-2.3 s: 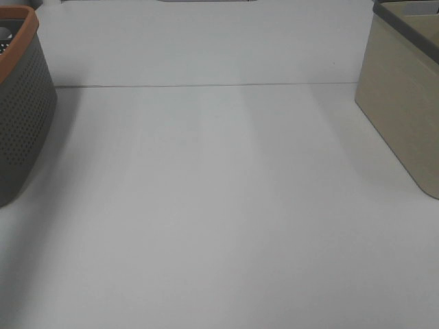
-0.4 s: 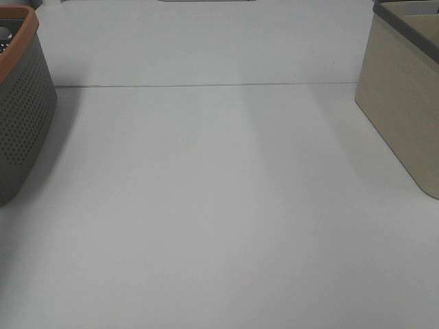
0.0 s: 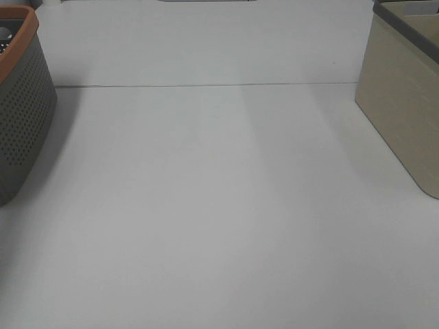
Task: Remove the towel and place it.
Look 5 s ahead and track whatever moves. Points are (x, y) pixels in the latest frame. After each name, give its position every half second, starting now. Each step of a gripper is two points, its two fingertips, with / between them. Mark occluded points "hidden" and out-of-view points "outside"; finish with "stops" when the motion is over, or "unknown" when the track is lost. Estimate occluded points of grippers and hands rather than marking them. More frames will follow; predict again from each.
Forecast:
dark gray towel: hidden hidden hidden hidden hidden hidden (156, 15) (150, 45) (148, 66) (192, 68) (211, 70)
right gripper: outside outside outside outside outside outside outside outside (392, 109)/(423, 97) (291, 131)/(326, 111) (200, 137)/(228, 114)

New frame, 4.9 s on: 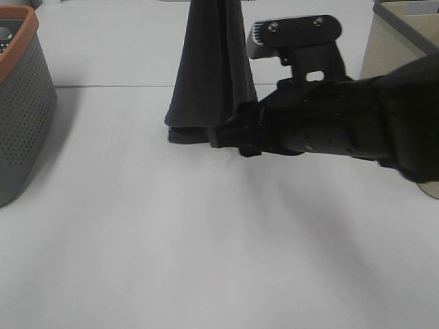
dark gray towel: (213, 70) (208, 71) (211, 71) (209, 71) (208, 71) (208, 71) (204, 70) (186, 65) (177, 68) (200, 80) (218, 61)
right gripper: (211, 137)/(239, 112) (169, 137)/(195, 121) (158, 132)/(176, 119) (166, 137)/(183, 123) (170, 135)/(190, 121) (173, 134)/(192, 122) (175, 132)/(184, 125) (188, 120)/(191, 115) (221, 113)/(224, 109) (263, 129)/(266, 125) outside

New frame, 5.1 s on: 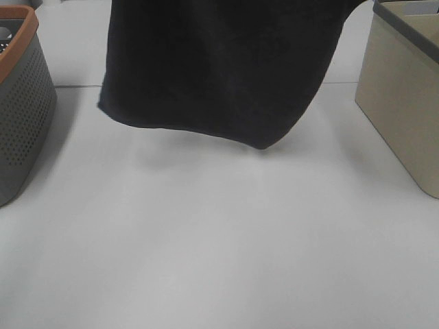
dark gray towel: (221, 59) (243, 67) (229, 62) (221, 58) (221, 96) (224, 122) (232, 133) (240, 144) stops
left gripper: outside outside outside outside outside (141, 123)/(136, 117) (134, 151)/(125, 141) (128, 179)/(114, 166) outside outside outside
right gripper: outside outside outside outside outside (310, 154)/(313, 148) (319, 178)/(323, 165) (328, 203)/(334, 182) (333, 151)/(339, 133) (337, 79)/(344, 68) (342, 8)/(348, 3)

